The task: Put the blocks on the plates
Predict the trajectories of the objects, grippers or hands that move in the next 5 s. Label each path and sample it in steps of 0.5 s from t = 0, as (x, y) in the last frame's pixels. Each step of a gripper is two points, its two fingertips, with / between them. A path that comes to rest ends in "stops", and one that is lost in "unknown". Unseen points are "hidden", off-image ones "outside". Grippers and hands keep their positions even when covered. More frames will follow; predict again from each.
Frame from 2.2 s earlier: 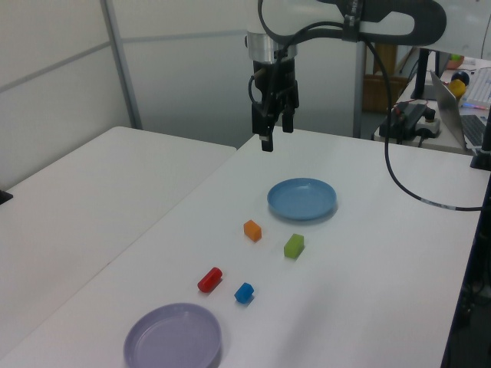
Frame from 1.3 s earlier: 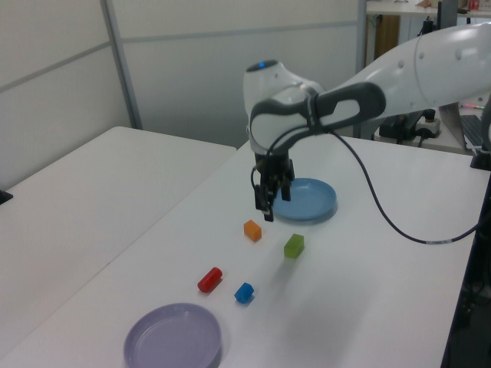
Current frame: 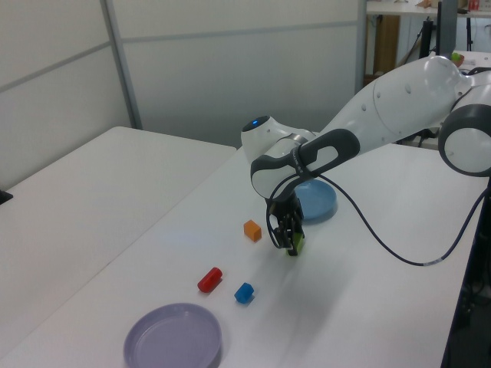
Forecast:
green block: (295, 245) (299, 207) (302, 191) (300, 201) (301, 205) stops
orange block: (252, 231) (252, 231) (252, 231) (252, 231) (252, 231) (254, 230) (255, 225) (264, 208) (284, 194) (285, 200) (284, 202)
gripper: (301, 239)/(295, 254) (300, 194)/(292, 207) (308, 190)/(298, 203) (306, 193)/(295, 209) (293, 192)/(277, 209) (273, 219)/(252, 232) (264, 228)/(253, 234) (265, 202)/(255, 206) (289, 196)/(279, 199) (294, 197)/(276, 202) (274, 199)/(248, 207)

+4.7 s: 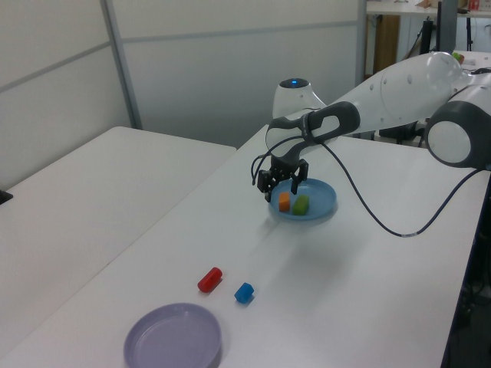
red cylinder block: (209, 280) (209, 280) (209, 280) (214, 283) (216, 288) (217, 291) (220, 288) (217, 274) (194, 306) (182, 326) (187, 327)
gripper: (293, 194)/(271, 201) (252, 215)/(227, 226) (229, 248)/(205, 264) (223, 271)/(203, 292) (222, 269)/(202, 291) (218, 274)/(205, 297) (222, 283)/(215, 297) (220, 277)/(215, 286) (194, 302)/(189, 313) (181, 323)/(175, 335) (184, 309)/(168, 337)

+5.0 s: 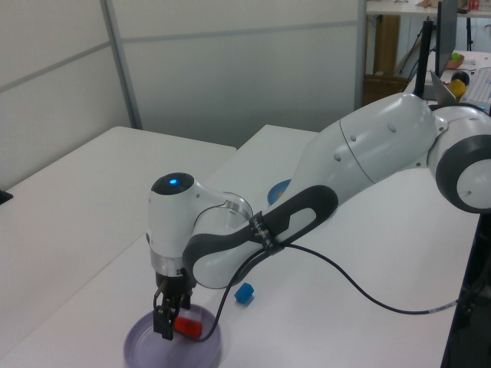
blue block: (244, 293) (244, 293) (244, 293) (244, 293) (241, 287) (208, 275) (184, 311) (183, 338) (186, 345) stops
gripper: (184, 309)/(168, 337) (222, 260)/(202, 287) (252, 267)/(237, 294) (251, 277)/(240, 298) (250, 287)/(244, 300) (215, 254)/(209, 265) (182, 314)/(175, 327) (187, 314)/(176, 338) (198, 276)/(181, 306) (251, 191)/(231, 216) (294, 137)/(269, 157)

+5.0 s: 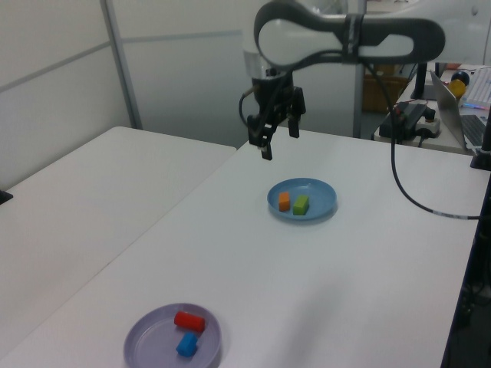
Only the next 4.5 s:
gripper: (294, 137)/(269, 157) (290, 129)/(264, 144) (289, 131)/(264, 145) (279, 138)/(255, 152) (282, 130)/(258, 146) (291, 122)/(269, 140) (292, 121)/(269, 139) (293, 122)/(271, 140) (296, 124)/(274, 142) (294, 125)/(273, 144)

